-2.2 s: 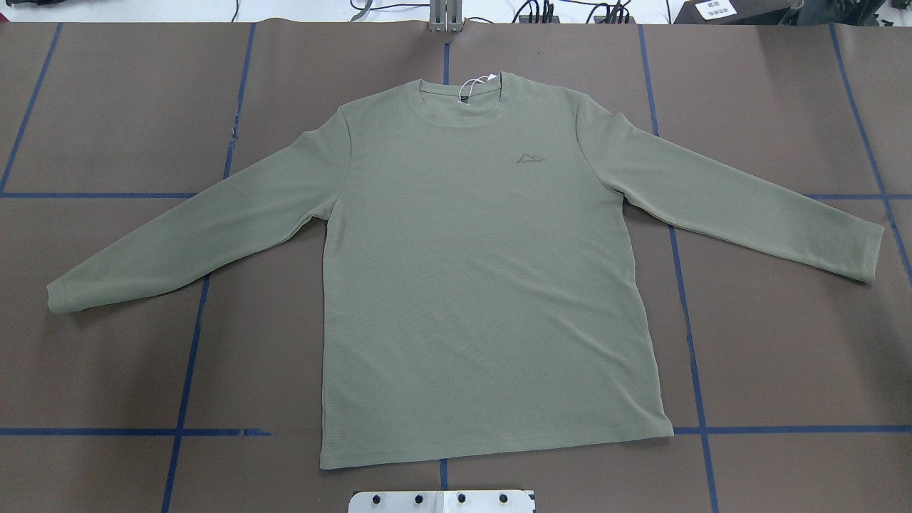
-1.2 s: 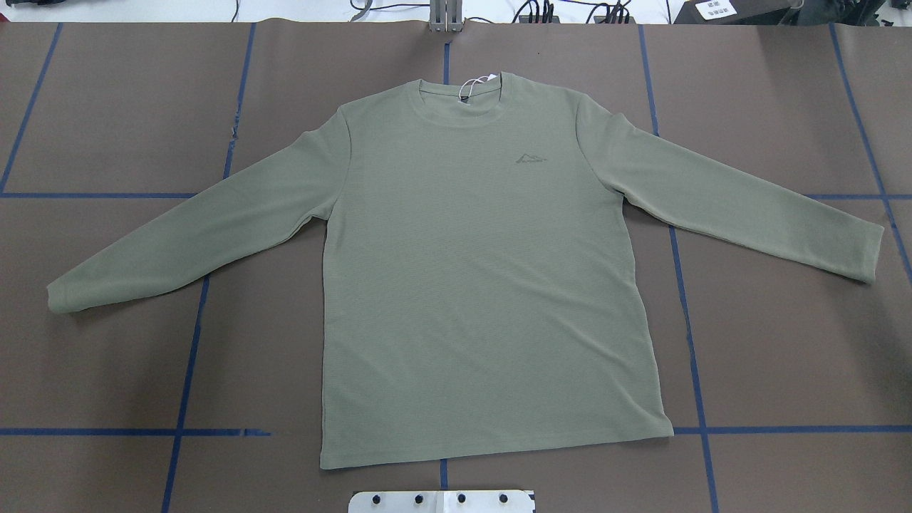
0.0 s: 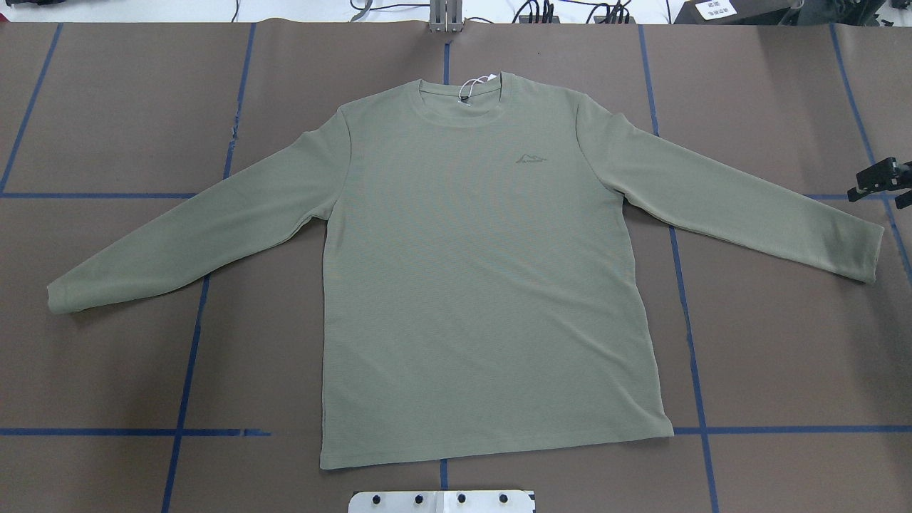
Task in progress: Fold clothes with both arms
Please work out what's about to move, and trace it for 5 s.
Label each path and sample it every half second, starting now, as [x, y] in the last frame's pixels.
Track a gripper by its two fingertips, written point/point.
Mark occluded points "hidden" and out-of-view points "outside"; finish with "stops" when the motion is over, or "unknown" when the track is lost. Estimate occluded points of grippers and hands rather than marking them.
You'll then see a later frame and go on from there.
green long-sleeve shirt: [475, 264] [475, 264] [475, 264] [475, 264] [474, 264] [468, 264] [449, 268] stops
robot's left gripper: outside outside outside outside outside outside outside outside outside outside outside/[11, 252]
robot's right gripper: [850, 198]/[894, 204] [856, 218]/[898, 227] [855, 226]/[891, 233] [861, 230]/[879, 234] [860, 221]/[862, 221] [766, 189]/[767, 189] [494, 130]/[495, 131] [336, 132]/[337, 133] [276, 150]/[296, 160] [265, 124]/[321, 155] [416, 110]/[464, 144]

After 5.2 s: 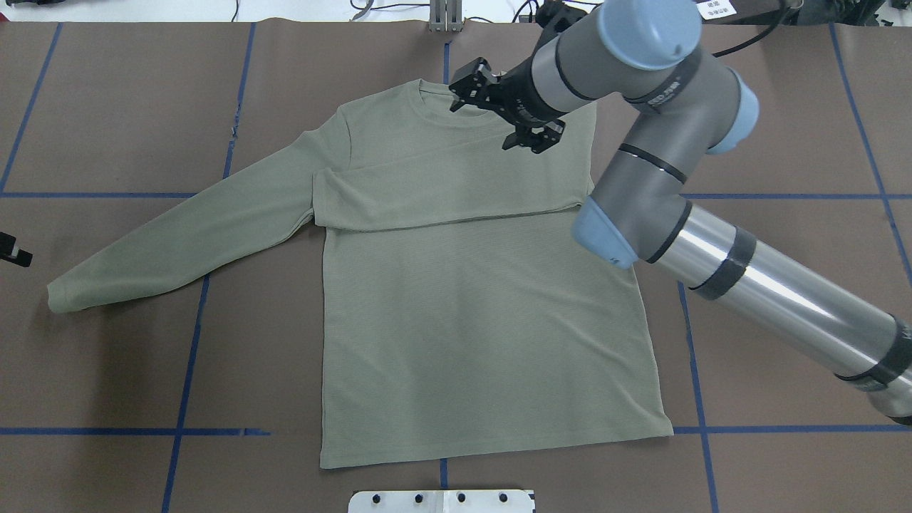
green long-sleeve shirt: [443, 269] [443, 269] [443, 269] [443, 269] [444, 269] [457, 269] [470, 270] [476, 273] stops
robot's left gripper: outside/[35, 266] [27, 289]/[61, 285] [43, 284]/[73, 282] [61, 284]/[64, 283] [92, 270]/[94, 270] [216, 170]/[217, 169] [423, 107]/[424, 106] [586, 140]/[587, 140] [583, 158]/[616, 135] [508, 177]/[548, 144] [400, 206]/[436, 182]
robot's right gripper: [466, 108]/[513, 143] [503, 114]/[548, 148] [507, 115]/[552, 150] [509, 116]/[554, 151] [530, 114]/[574, 148] [635, 111]/[681, 134] [748, 108]/[795, 124] [790, 105]/[836, 120] [792, 110]/[838, 125] [703, 155]/[748, 174] [583, 290]/[633, 313]

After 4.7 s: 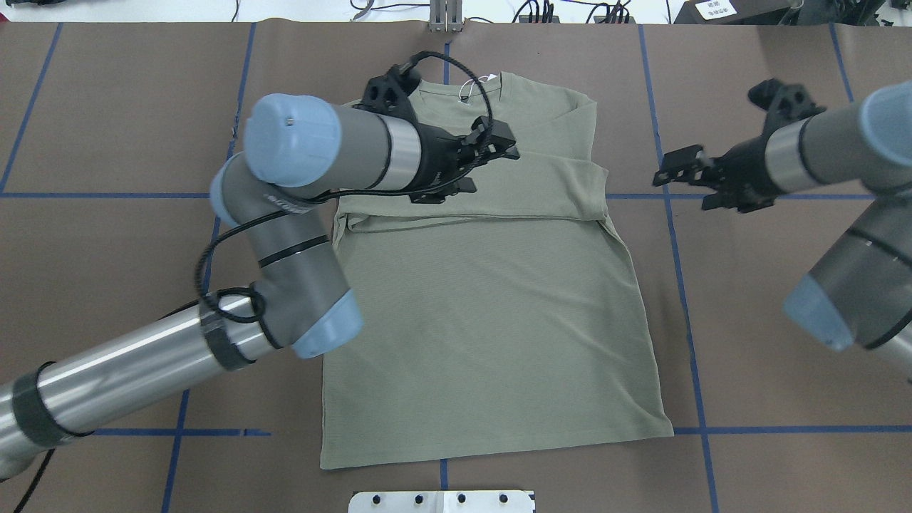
robot's left gripper: [464, 187]/[503, 158] [382, 213]/[419, 189] [368, 221]/[404, 195] [368, 223]/[404, 197] [369, 223]/[405, 196] [369, 225]/[405, 198] [340, 280]/[377, 253] [316, 410]/[356, 388] [309, 445]/[347, 425] [311, 453]/[345, 436] [327, 449]/[329, 448]
robot's right gripper: [645, 191]/[691, 212] [573, 336]/[623, 358] [606, 397]/[651, 420] [634, 411]/[678, 436] [646, 418]/[681, 438] [659, 433]/[661, 434] [649, 438]/[650, 439] stops

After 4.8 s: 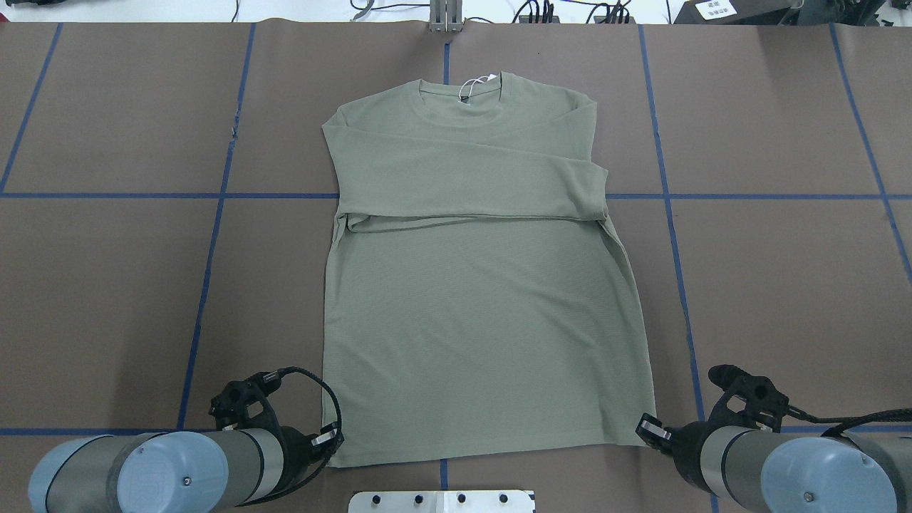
green long-sleeve shirt: [479, 274] [477, 279] [468, 303] [466, 329] [469, 290] [467, 248] [466, 229] [465, 223] [465, 218] stops
robot's left gripper: [321, 449]/[335, 442] [329, 451]/[330, 450] [290, 460]/[291, 459] [264, 482]/[265, 481] [285, 383]/[287, 382] [319, 246]/[320, 246] [302, 173]/[303, 172] [304, 151]/[305, 151] [315, 143]/[316, 142] [314, 142]/[315, 141] [296, 137]/[322, 126]
robot's right gripper: [651, 438]/[653, 439] [647, 440]/[649, 441] [647, 471]/[648, 472] [665, 510]/[667, 511] [675, 426]/[677, 427] [631, 278]/[633, 279] [628, 181]/[630, 181] [615, 148]/[617, 149] [608, 142]/[610, 142] [609, 141]/[612, 142] [597, 127]/[627, 133]

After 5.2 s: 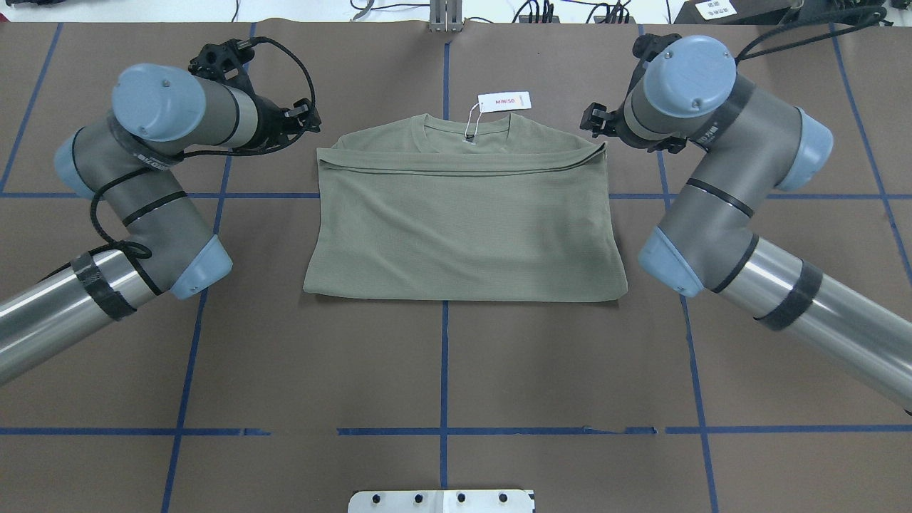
green long-sleeve shirt: [465, 215] [465, 215] [465, 215] [465, 215] [465, 215] [465, 215] [465, 218] [478, 242] [540, 345] [560, 389] [561, 392]
robot's left gripper: [289, 140]/[316, 128] [284, 143]/[311, 130] [280, 146]/[308, 134] [280, 146]/[307, 134] [279, 145]/[307, 133] [279, 144]/[307, 132] [280, 142]/[307, 130] [284, 145]/[312, 132] [292, 177]/[319, 160] [306, 205]/[332, 187] [306, 271]/[336, 247]
robot's right gripper: [598, 135]/[646, 148] [603, 211]/[650, 242] [591, 264]/[632, 299] [596, 275]/[632, 304] [600, 275]/[631, 301] [621, 288]/[626, 292] [624, 302]/[625, 303] [633, 409]/[635, 410] outside outside outside

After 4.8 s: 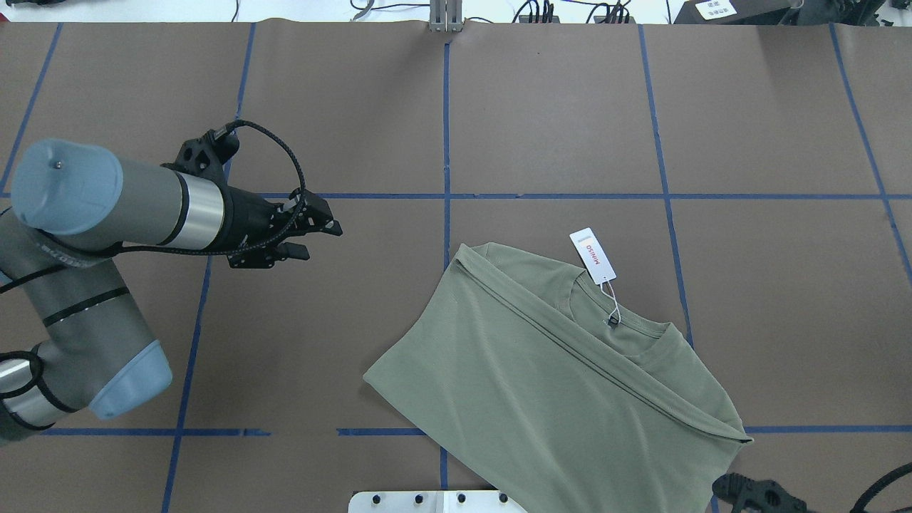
green long-sleeve shirt: [561, 392] [561, 392] [561, 392] [561, 392] [561, 392] [561, 392] [561, 391] [518, 335] [474, 277] [450, 247] [450, 247]
robot's left gripper: [310, 247]/[338, 226] [307, 304]/[337, 277] [306, 343]/[334, 315] [339, 392]/[368, 366] [353, 397]/[380, 374] [360, 386]/[381, 369] [368, 346]/[369, 345] [361, 172]/[363, 171] [370, 88]/[371, 86] [346, 117]/[371, 97] [309, 151]/[334, 131]
robot's right gripper: outside [617, 394]/[676, 432] [608, 269]/[662, 301] [612, 251]/[665, 281] [613, 251]/[666, 281] [612, 253]/[665, 283] [611, 254]/[665, 284] [613, 251]/[666, 281] [591, 251]/[643, 281] [546, 271]/[599, 296] [501, 326]/[557, 330]

